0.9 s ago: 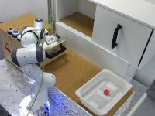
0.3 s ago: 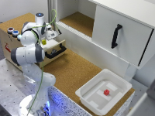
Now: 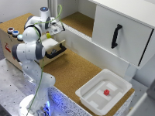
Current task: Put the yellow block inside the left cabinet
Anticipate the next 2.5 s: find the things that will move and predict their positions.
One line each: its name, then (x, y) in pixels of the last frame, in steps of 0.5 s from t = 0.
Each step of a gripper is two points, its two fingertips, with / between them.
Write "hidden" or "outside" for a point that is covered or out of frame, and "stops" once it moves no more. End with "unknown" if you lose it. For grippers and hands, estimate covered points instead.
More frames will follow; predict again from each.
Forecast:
yellow block: (48, 36) (58, 27) (66, 23) (71, 22) (75, 23) (76, 23)
gripper: (50, 33)/(47, 34) (60, 24)/(57, 25) (67, 20)/(64, 20) (73, 20)/(70, 19) (77, 21)/(74, 20) (77, 20)/(71, 18)

